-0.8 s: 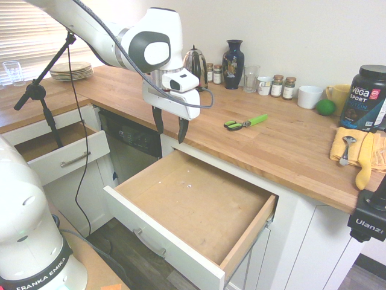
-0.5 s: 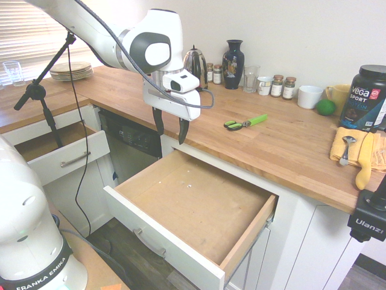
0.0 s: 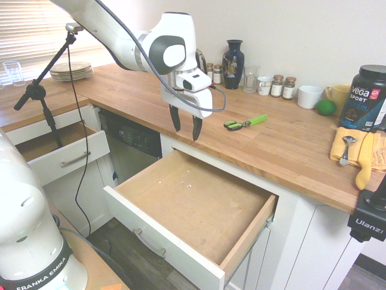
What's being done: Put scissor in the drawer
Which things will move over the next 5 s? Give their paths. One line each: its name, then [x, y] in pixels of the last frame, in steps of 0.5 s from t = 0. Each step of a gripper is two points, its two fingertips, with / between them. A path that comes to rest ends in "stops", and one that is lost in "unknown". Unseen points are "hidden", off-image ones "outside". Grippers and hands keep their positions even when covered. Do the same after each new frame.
green and black scissors: [245, 123] [245, 123] [245, 123] [245, 123] [245, 123] [245, 123] [245, 123] [244, 123] [243, 124] [241, 122] [234, 117]
gripper: [197, 138]/[181, 129] [216, 127]/[203, 119] [233, 119]/[222, 111] [241, 119]/[232, 111] [249, 122]/[240, 113] [249, 130]/[240, 121] [249, 130]/[240, 121] [249, 129]/[241, 121] [246, 126]/[244, 123] [245, 124]/[243, 122] [236, 119]/[234, 117]

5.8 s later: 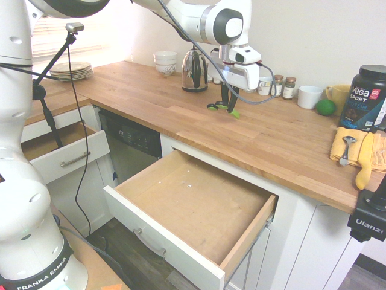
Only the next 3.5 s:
green and black scissors: [224, 108] [206, 119] [189, 130] [184, 153] [176, 152] [174, 169] [178, 188] [181, 199]
gripper: [231, 109]/[229, 107] [217, 108]/[214, 107] [198, 128]/[195, 127] [192, 151]/[189, 149] [186, 152]/[183, 150] [181, 168]/[178, 166] [185, 188]/[182, 187] [191, 199]/[188, 197]

